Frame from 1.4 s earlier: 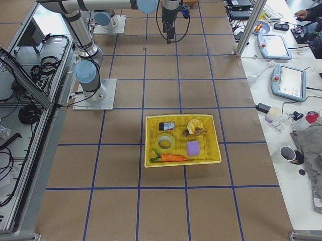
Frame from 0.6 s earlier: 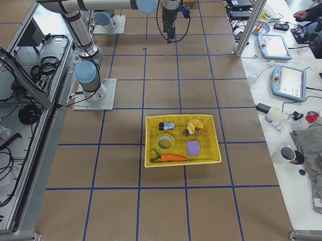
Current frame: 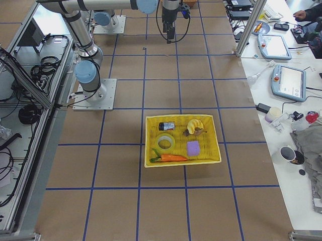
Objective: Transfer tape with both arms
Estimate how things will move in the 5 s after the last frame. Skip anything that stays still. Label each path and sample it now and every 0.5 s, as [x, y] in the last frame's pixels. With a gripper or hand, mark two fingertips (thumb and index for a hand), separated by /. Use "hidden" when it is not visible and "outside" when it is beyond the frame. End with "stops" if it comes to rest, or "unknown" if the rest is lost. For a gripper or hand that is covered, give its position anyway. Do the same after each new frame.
person's hand: [296, 19]/[294, 16] [296, 19]/[294, 17] [296, 20]/[293, 18] [296, 21]/[294, 18] [297, 22]/[295, 20] [299, 24]/[296, 21] [300, 27]/[298, 24] outside outside outside outside
robot's right gripper: [165, 33]/[168, 43] [165, 33]/[169, 43] [165, 33]/[169, 44] [165, 34]/[169, 44] [165, 34]/[169, 44] [165, 34]/[169, 44] [173, 42]/[177, 52] [177, 68]/[183, 80] [176, 110]/[184, 123] [165, 126]/[172, 139] [160, 128]/[167, 141]

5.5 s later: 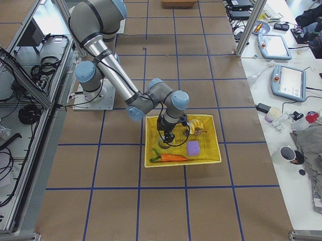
yellow tape roll: [165, 143] [165, 144] [165, 144] [167, 136] [169, 126] [177, 87] [182, 58] [182, 50] [181, 51] stops
robot's left gripper: outside outside outside outside outside outside outside outside outside outside outside/[177, 1]
robot's right gripper: [159, 130]/[164, 142] [159, 132]/[164, 144] [161, 136]/[163, 141] [162, 134]/[163, 137] [165, 118]/[166, 121] [178, 76]/[178, 78] [182, 49]/[182, 50] [182, 43]/[181, 45] [182, 44]/[181, 46] [186, 38]/[183, 46] [193, 42]/[191, 52]

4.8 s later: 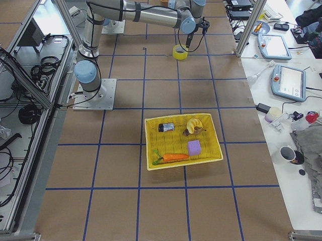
yellow tape roll: [180, 52] [180, 52] [180, 52] [180, 52] [182, 47] [186, 35] [190, 23] hidden hidden hidden hidden
robot's left gripper: outside [181, 11]/[182, 18] [184, 32]/[184, 38] [180, 43]/[181, 50] [180, 48]/[180, 50] [185, 37]/[186, 38] [190, 10]/[190, 12] outside outside outside outside
robot's right gripper: [192, 40]/[190, 50] [187, 41]/[185, 52] [180, 41]/[179, 51] [176, 38]/[176, 48] [174, 35]/[174, 45] [173, 34]/[174, 44] [173, 34]/[174, 44] stops

